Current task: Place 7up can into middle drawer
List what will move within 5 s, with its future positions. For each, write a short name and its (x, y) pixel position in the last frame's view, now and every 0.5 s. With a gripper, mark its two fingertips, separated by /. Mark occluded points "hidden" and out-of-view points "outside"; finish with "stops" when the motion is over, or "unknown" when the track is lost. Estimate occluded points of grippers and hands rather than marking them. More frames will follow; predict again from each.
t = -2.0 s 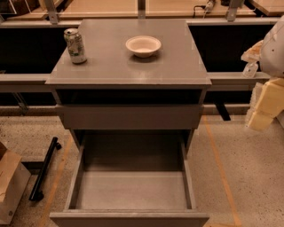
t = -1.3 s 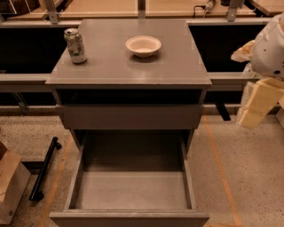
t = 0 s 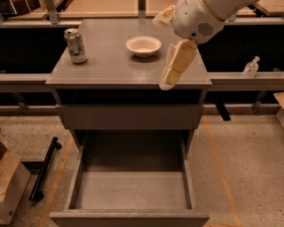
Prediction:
silver-green 7up can: (75, 46) (75, 46) (75, 46) (75, 46) (75, 46) (75, 46) (75, 46) (74, 46) (72, 46) (69, 46) (63, 47)
robot gripper: (165, 87)/(154, 21) (148, 78)/(142, 18) (134, 71)/(132, 19) (129, 67)/(128, 18) (124, 68)/(125, 21) (116, 70)/(121, 26) (104, 70)/(114, 30) (93, 69)/(106, 33) (79, 70)/(91, 35) (65, 71)/(76, 37) (57, 69)/(67, 39)

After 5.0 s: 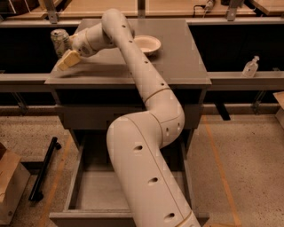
silver-green 7up can: (63, 47) (59, 49) (59, 47) (70, 44) (79, 37) (93, 34) (110, 13) (122, 2) (121, 3) (117, 7) (116, 8)
robot gripper: (57, 69)/(67, 39) (55, 62)/(61, 46) (56, 60)/(62, 47) (67, 56)/(72, 43) (79, 51)/(83, 38) (94, 48)/(97, 34) (110, 30)/(112, 15) (116, 7)/(120, 0) (113, 11)/(118, 0) (111, 22)/(117, 7) (111, 25)/(116, 8)

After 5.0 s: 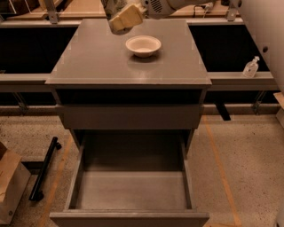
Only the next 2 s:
silver-green 7up can: (116, 8) (113, 13) (110, 23) (104, 32) (102, 34)
robot gripper: (111, 25)/(116, 8) (108, 29)/(114, 14) (105, 38)/(111, 24) (100, 46)/(106, 33) (98, 47)/(104, 35)

